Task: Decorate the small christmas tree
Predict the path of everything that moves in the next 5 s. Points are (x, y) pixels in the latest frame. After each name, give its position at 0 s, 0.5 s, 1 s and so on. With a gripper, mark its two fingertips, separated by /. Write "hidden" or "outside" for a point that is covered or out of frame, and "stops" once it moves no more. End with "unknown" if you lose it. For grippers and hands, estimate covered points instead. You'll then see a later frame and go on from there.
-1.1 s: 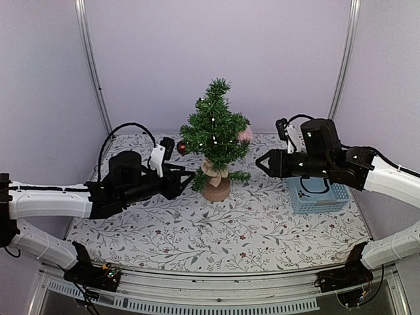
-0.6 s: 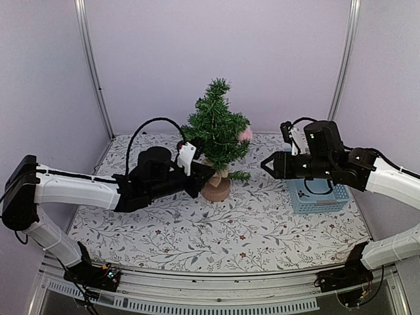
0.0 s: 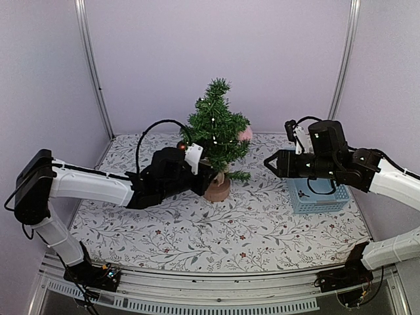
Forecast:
red berry sprig: (303, 194) (303, 194) (303, 194) (303, 194) (303, 194) (303, 193) (302, 184) (292, 157) (255, 143) (236, 145) (226, 144)
robot's left gripper: (209, 168)/(216, 172) (206, 161)/(217, 166) (194, 162)/(207, 171) (186, 158)/(200, 167) (188, 160)/(202, 170) (189, 160)/(203, 170) (190, 156)/(204, 167) (201, 149)/(212, 164) (216, 141)/(223, 159) (225, 144)/(232, 159) (232, 149)/(233, 149)
robot's right gripper: (265, 162)/(277, 163) (265, 163)/(277, 164) (277, 161)/(290, 162) (301, 186)/(311, 187) (299, 190)/(306, 191) (299, 190)/(303, 190) (305, 181)/(305, 181) (299, 152)/(299, 152) (257, 140)/(257, 140) (238, 143)/(238, 143) (233, 147)/(233, 147)

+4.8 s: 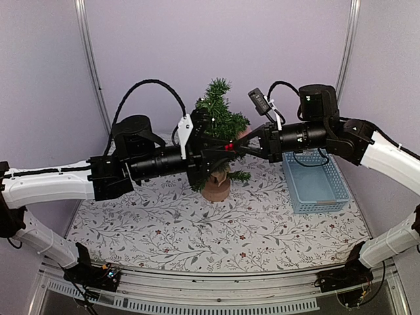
red berry sprig: (230, 146) (217, 139) (192, 118) (189, 113) (192, 108) (199, 107) (200, 116) stops
robot's left gripper: (230, 145)/(234, 154) (227, 144)/(227, 144) (187, 111)/(187, 112) (191, 112)/(192, 112) (191, 106)/(191, 106) (201, 107)/(201, 107) (203, 116)/(203, 116) (202, 116)/(206, 116) (197, 112)/(205, 114) (187, 109)/(198, 111) (153, 101)/(175, 104)
robot's right gripper: (234, 147)/(234, 147) (231, 145)/(235, 139) (239, 120)/(252, 117) (243, 119)/(259, 117) (246, 117)/(262, 115) (247, 120)/(264, 118) (249, 119)/(265, 117) (249, 121)/(266, 119) (249, 120)/(266, 119) (249, 120)/(266, 119) (256, 114)/(274, 114)

